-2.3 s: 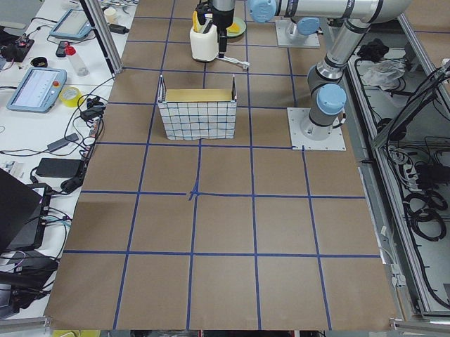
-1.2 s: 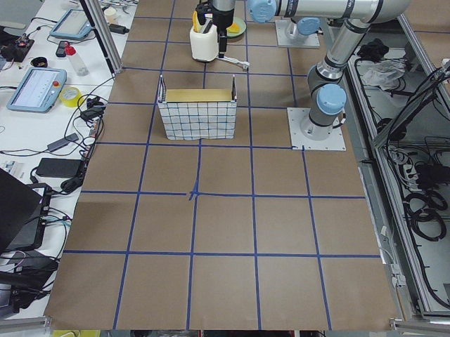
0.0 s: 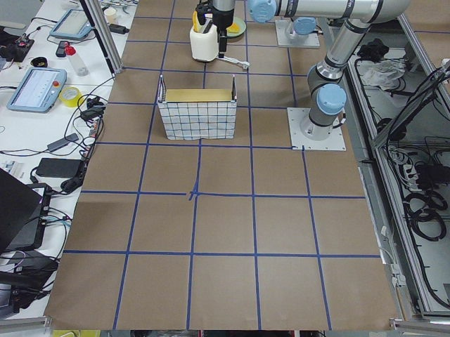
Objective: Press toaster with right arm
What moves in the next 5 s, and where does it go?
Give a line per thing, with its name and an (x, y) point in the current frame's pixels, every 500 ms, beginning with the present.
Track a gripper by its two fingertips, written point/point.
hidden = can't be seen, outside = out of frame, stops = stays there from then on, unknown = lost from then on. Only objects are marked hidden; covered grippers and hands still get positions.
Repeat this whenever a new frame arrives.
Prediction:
yellow bread slice: (197, 22) (197, 22) (197, 22) (197, 22) (197, 22) (197, 22) (197, 23) (198, 26) (198, 29) (199, 31) (199, 33)
robot's right gripper: outside outside outside (208, 7)/(208, 7) (209, 8)/(209, 8) (210, 12)/(210, 12) (212, 14)/(212, 14) (213, 17)/(213, 17) (213, 19)/(213, 19) (212, 21)/(212, 21) (212, 23)/(212, 23)

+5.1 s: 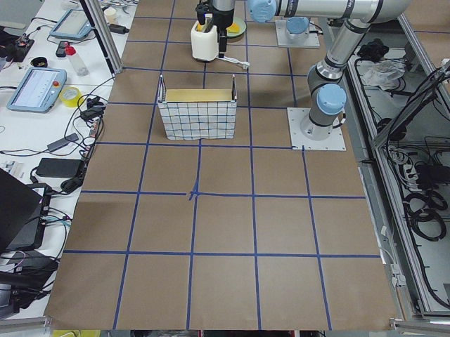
yellow bread slice: (199, 33) (198, 28) (197, 24) stops
robot's right gripper: (212, 23)/(212, 23) (211, 17)/(211, 17) (210, 5)/(210, 5) outside outside outside outside outside stops

